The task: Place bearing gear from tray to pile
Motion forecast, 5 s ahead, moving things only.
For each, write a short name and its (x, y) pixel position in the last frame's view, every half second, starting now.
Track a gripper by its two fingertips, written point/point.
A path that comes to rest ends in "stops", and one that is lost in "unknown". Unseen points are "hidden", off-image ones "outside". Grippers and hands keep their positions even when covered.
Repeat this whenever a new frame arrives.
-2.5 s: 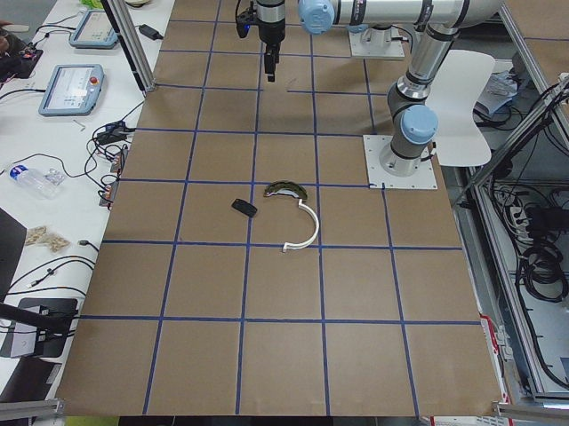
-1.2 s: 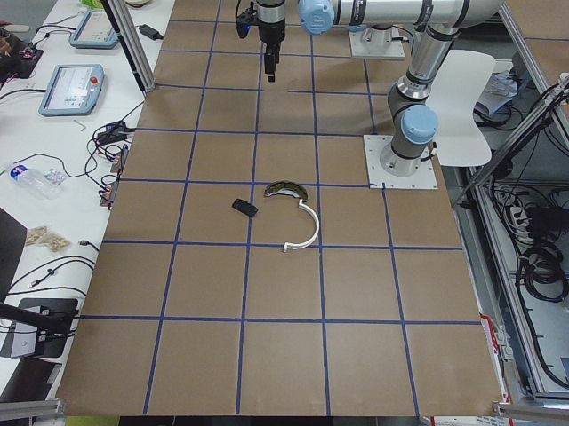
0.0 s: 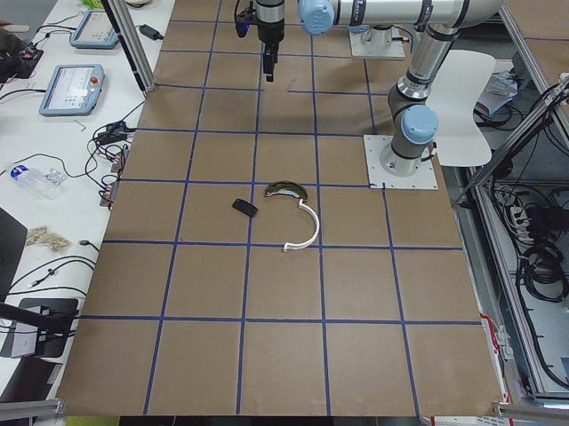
small black bearing gear: hidden hidden hidden hidden (249, 74) (252, 88) stops
robot's left gripper: (270, 82)/(274, 65) (270, 82)/(274, 65) (270, 82)/(274, 66) (272, 84)/(275, 66) (271, 85)/(274, 68) (270, 87)/(273, 70) (258, 87)/(263, 71) (249, 83)/(255, 68) (245, 88)/(252, 75) (245, 94)/(253, 81) (248, 99)/(255, 87)
robot's right gripper: outside outside (257, 0)/outside (247, 43)/(249, 40) (251, 78)/(252, 74) (253, 88)/(257, 81) (246, 74)/(252, 62) (247, 31)/(251, 20) outside outside outside

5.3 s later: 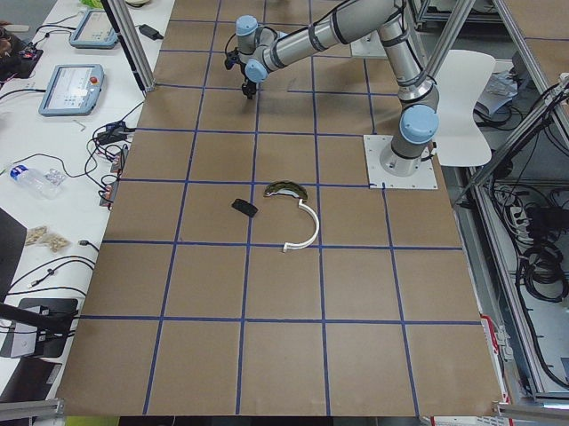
small black bearing gear: (253, 91) (253, 91) (241, 90) (226, 97) (219, 131) (239, 173) (254, 196) (265, 202) (276, 208) (281, 210) (281, 210)
robot's left gripper: (250, 100)/(255, 91) (251, 98)/(254, 94) (246, 90)/(248, 86) (225, 100)/(227, 95) (219, 137)/(222, 131) (236, 179)/(238, 172) (266, 201)/(267, 193) (274, 210)/(274, 203) (278, 210)/(279, 203) (281, 214)/(282, 208) (278, 218)/(280, 199)
robot's right gripper: outside outside outside outside outside outside (277, 3)/(278, 1) (269, 43)/(271, 40) (263, 75)/(265, 72) (262, 89)/(264, 87) (259, 88)/(265, 80)

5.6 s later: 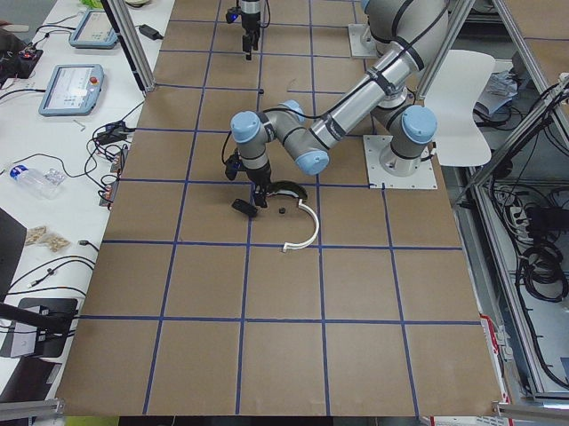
small black bearing gear: (261, 91) hidden hidden hidden (261, 91) (261, 91) (261, 91) (257, 90) (251, 92) (231, 130) (236, 161)
robot's left gripper: (257, 190)/(260, 171) (241, 135)/(247, 119) (246, 97)/(252, 83) (251, 93)/(258, 79) (257, 98)/(263, 85) (259, 99)/(266, 86) (261, 96)/(264, 91) (260, 94)/(262, 90) (245, 96)/(247, 92) (226, 127)/(227, 122) (239, 183)/(238, 177)
robot's right gripper: (254, 39)/(258, 30) outside outside outside stops

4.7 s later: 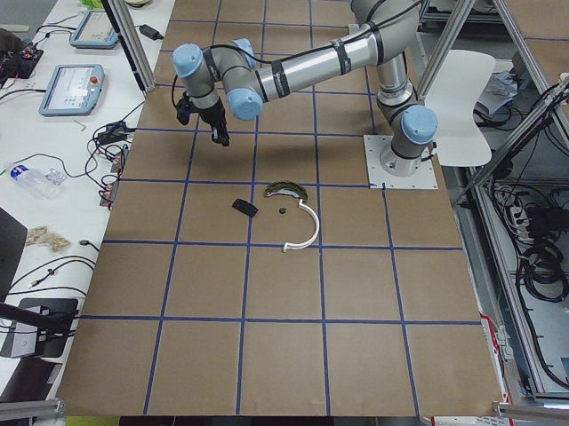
small black bearing gear: (225, 142) (241, 169) (257, 196) (271, 215) (280, 215) stops
robot's left gripper: (227, 145)/(227, 140) (246, 195)/(245, 189) (266, 210)/(265, 204) (272, 217)/(272, 211) (281, 216)/(281, 210) (283, 222)/(282, 216) (283, 221)/(283, 215) (283, 225)/(282, 207) (276, 220)/(275, 197) (260, 170)/(258, 150) (252, 105)/(253, 88)

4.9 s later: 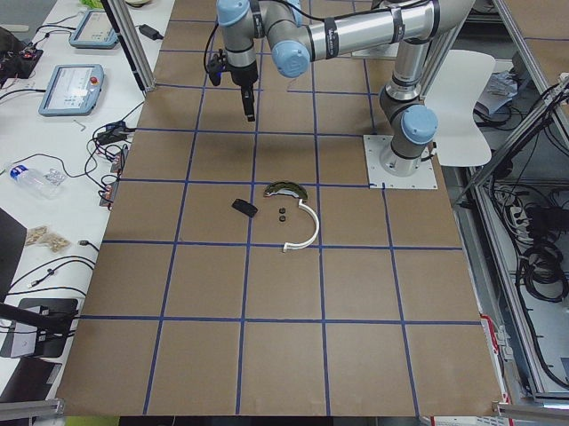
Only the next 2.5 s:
robot's left gripper: (252, 113)/(252, 95) (261, 76)/(265, 61) (272, 67)/(277, 52) stops

